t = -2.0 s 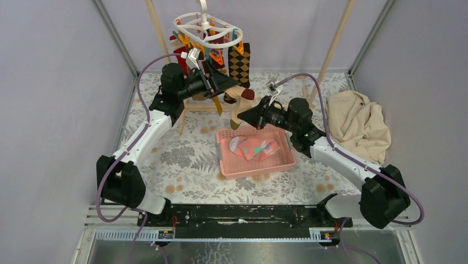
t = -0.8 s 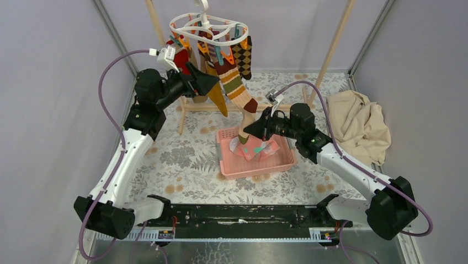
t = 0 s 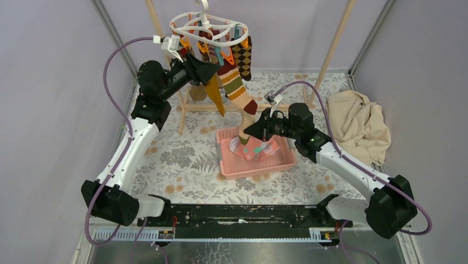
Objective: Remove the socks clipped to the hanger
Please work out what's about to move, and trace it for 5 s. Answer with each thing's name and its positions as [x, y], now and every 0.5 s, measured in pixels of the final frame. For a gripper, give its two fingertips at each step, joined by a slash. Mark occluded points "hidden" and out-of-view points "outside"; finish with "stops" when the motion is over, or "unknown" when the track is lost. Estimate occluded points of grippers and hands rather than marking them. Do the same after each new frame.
striped sock with green toe: [235, 90] [235, 90] [235, 90] [235, 90] [235, 90] [235, 90] [243, 130] [248, 137] [253, 142] [253, 137] [254, 148]
brown argyle sock: [241, 63] [241, 63] [241, 63] [241, 63] [241, 63] [241, 63] [240, 66] [240, 68] [239, 70] [237, 71] [235, 76]
mustard yellow sock: [213, 88] [210, 88] [212, 88] [210, 88] [212, 88] [211, 88] [212, 87] [210, 84] [209, 80] [206, 88] [194, 74]
robot's left gripper: [211, 62]/[218, 63] [211, 54]/[219, 55] [213, 51]/[219, 52] [211, 48]/[218, 49] [213, 47]/[218, 47] [214, 45]/[217, 46] [214, 45]/[216, 46] [213, 46]/[217, 46] [209, 54]/[221, 56] [202, 62]/[216, 65] [205, 85]/[218, 89]
robot's right gripper: [245, 130]/[245, 130] [245, 130]/[245, 130] [245, 130]/[245, 130] [245, 130]/[245, 130] [245, 131]/[245, 131] [245, 131]/[245, 131] [244, 131]/[244, 131] [246, 133]/[246, 133] [253, 132]/[253, 132] [253, 132]/[253, 132] [255, 152]/[255, 152]

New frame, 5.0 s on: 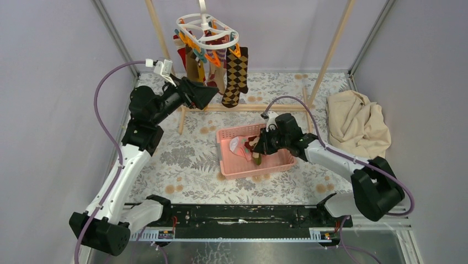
brown argyle sock: [235, 76] [231, 77] [228, 80] [224, 82] [221, 83] [215, 84] [211, 86] stops
mustard yellow sock: [194, 73] [198, 82] [198, 82] [195, 80] [194, 76] [192, 76] stops
white round clip hanger: [207, 32] [206, 32] [203, 32] [201, 32] stops
robot's left gripper: [204, 83]/[218, 87] [206, 110]/[220, 113] [199, 127]/[214, 127] [197, 140]/[212, 137] [198, 149]/[213, 145] [196, 144]/[212, 140] [199, 139]/[214, 134] [201, 147]/[215, 142] [202, 140]/[216, 136] [200, 140]/[216, 139] [200, 142]/[216, 140]
robot's right gripper: [255, 150]/[255, 150] [255, 155]/[266, 152] [257, 150]/[270, 147] [255, 147]/[271, 146] [260, 157]/[274, 155] [258, 154]/[274, 151] [259, 163]/[273, 161] [262, 170]/[276, 169] [263, 165]/[277, 166] [245, 129]/[257, 129] [226, 105]/[236, 104]

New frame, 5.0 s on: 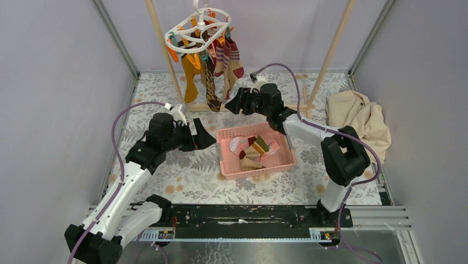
brown argyle sock: [211, 85] [211, 85] [211, 85] [209, 82] [214, 86] [223, 94] [225, 100] [219, 99] [214, 98] stops
robot's left gripper: [200, 142]/[216, 140] [197, 142]/[213, 141] [197, 143]/[213, 141] [196, 144]/[212, 142] [196, 146]/[212, 144] [198, 146]/[213, 145] [207, 140]/[219, 138] [217, 135]/[224, 132] [221, 130]/[223, 127] [217, 124]/[222, 120] [219, 114]/[220, 113]
robot's right gripper: [226, 106]/[236, 105] [220, 104]/[230, 101] [212, 107]/[224, 99] [212, 97]/[219, 93] [217, 96]/[218, 95] [222, 97]/[223, 97] [224, 107]/[225, 107] [217, 104]/[217, 104] [213, 100]/[213, 100] [212, 103]/[213, 103] [216, 110]/[216, 110]

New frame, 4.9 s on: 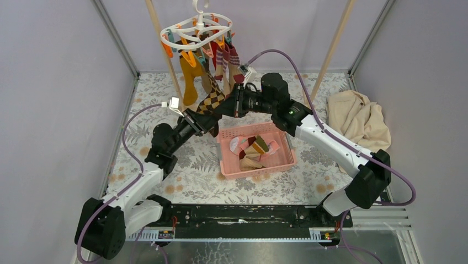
brown argyle sock: [212, 98] [216, 91] [219, 88] [219, 88] [216, 90] [212, 91] [211, 91] [212, 92] stops
robot's left gripper: [219, 116]/[220, 115] [217, 107]/[217, 107] [219, 110]/[219, 110] [217, 111]/[217, 111] [211, 111]/[211, 111] [212, 116]/[212, 116] [214, 116]/[214, 116] stops
robot's right gripper: [215, 110]/[215, 110] [219, 111]/[220, 111] [219, 106]/[235, 99] [233, 84]/[250, 77] [238, 50]/[252, 46] [231, 53]/[242, 49] [211, 57]/[223, 49] [203, 64]/[216, 56] [203, 59]/[217, 51] [203, 57]/[217, 49] [204, 53]/[215, 46]

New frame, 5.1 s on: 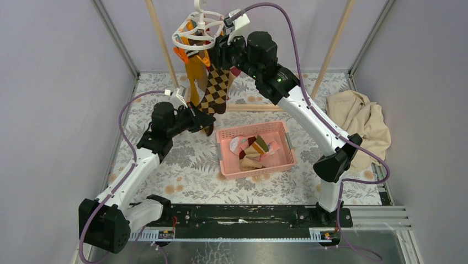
brown argyle sock: [216, 91] [197, 131] [206, 119] [213, 115] [231, 129] [235, 131] [240, 143] [244, 152] stops
mustard yellow sock: [193, 75] [192, 74] [194, 74] [193, 74] [199, 74] [196, 76] [200, 79] [199, 77] [203, 77] [203, 83] [203, 86]
white round clip hanger: [200, 31] [200, 29] [200, 32] [200, 32] [202, 32] [203, 33] [207, 31] stops
robot's left gripper: [215, 118]/[215, 118] [215, 118]/[215, 118] [216, 117]/[216, 117] [222, 112]/[222, 112] [244, 119]/[244, 119] [244, 132]/[245, 132] [239, 143]/[245, 141] [230, 143]/[240, 141] [227, 130]/[243, 128] [207, 132]/[225, 127] [187, 138]/[204, 131]
robot's right gripper: [206, 51]/[213, 47] [207, 52]/[210, 50] [205, 62]/[220, 53] [226, 75]/[245, 67] [254, 76]/[277, 71] [261, 89]/[283, 85] [259, 96]/[280, 92] [256, 99]/[276, 95] [253, 100]/[273, 96] [234, 94]/[250, 89] [206, 105]/[221, 98]

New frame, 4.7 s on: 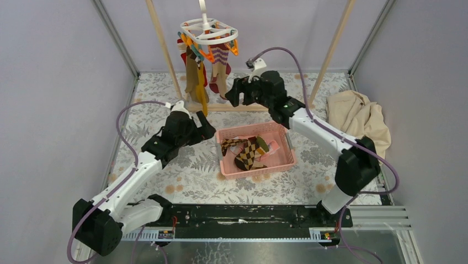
mustard yellow sock: [202, 85] [204, 86] [206, 87] [215, 85] [229, 82] [237, 78] [244, 76] [252, 75] [261, 73] [270, 71] [274, 70]
white round clip hanger: [208, 32] [209, 32] [210, 31] [211, 31] [212, 30] [213, 28] [214, 28] [216, 26] [221, 25] [228, 24] [232, 25]
robot's left gripper: [197, 136]/[215, 130] [187, 139]/[203, 131] stops
robot's right gripper: [226, 95]/[241, 90] [203, 104]/[217, 97] [206, 93]/[209, 92] [214, 94]/[214, 94] [230, 83]/[230, 83] [239, 78]/[239, 78] [245, 78]/[246, 78] [254, 78]/[254, 78] [264, 75]/[265, 75] [271, 73]/[271, 73] [278, 70]/[278, 70]

